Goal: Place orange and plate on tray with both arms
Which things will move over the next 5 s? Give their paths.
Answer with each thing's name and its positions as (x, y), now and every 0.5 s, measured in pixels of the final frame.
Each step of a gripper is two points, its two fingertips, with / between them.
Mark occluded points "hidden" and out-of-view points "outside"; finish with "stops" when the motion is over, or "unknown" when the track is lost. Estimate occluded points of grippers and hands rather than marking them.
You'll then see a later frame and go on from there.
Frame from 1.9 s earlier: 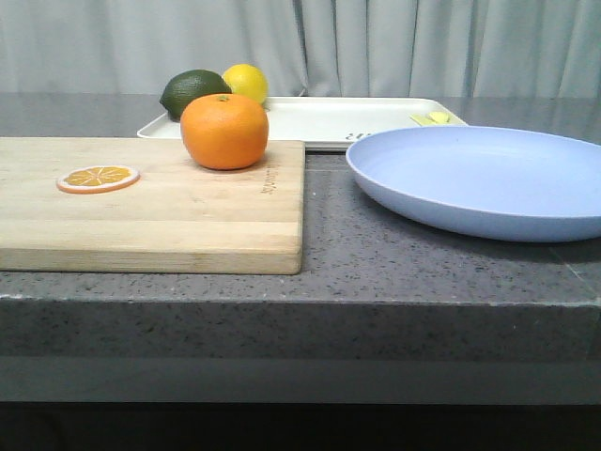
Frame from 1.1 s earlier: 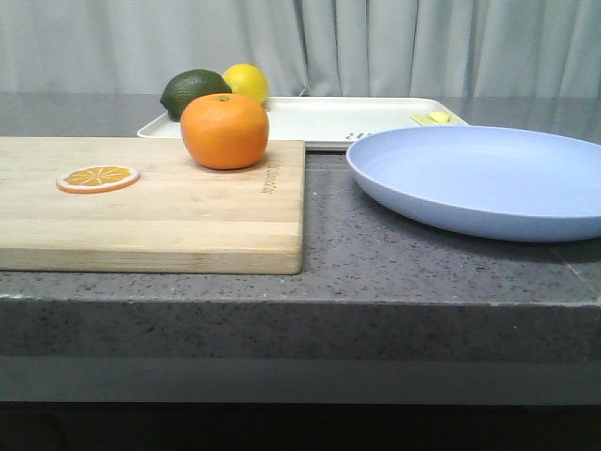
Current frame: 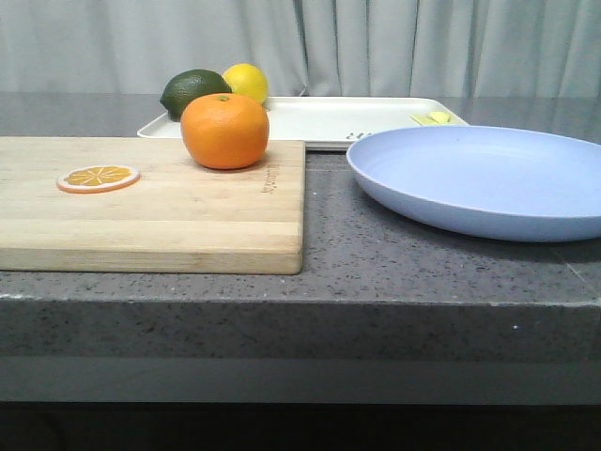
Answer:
whole orange: (225, 132) (225, 132) (225, 132) (225, 132) (225, 132) (227, 132) (313, 74) (449, 119) (480, 149) stops
left gripper: outside outside outside (146, 41)/(239, 46) (185, 99)/(269, 107) (198, 129)/(276, 142) (282, 76)/(367, 87) (413, 117)/(505, 136) (437, 137)/(545, 161) outside outside

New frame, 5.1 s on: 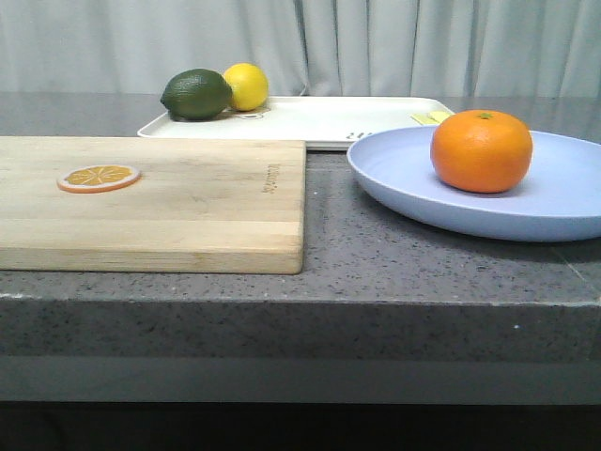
whole orange: (482, 152) (482, 152) (482, 152) (482, 152) (482, 152) (482, 153) (480, 153) (474, 148) (425, 98) (353, 51) (329, 91)
light blue plate: (501, 182) (501, 182) (501, 182) (501, 182) (501, 182) (501, 183) (499, 184) (494, 179) (446, 129) (365, 74) (334, 109)
right gripper: outside outside outside outside outside outside outside outside (550, 117)/(564, 131) (464, 64)/(474, 76) (414, 109)/(420, 121)

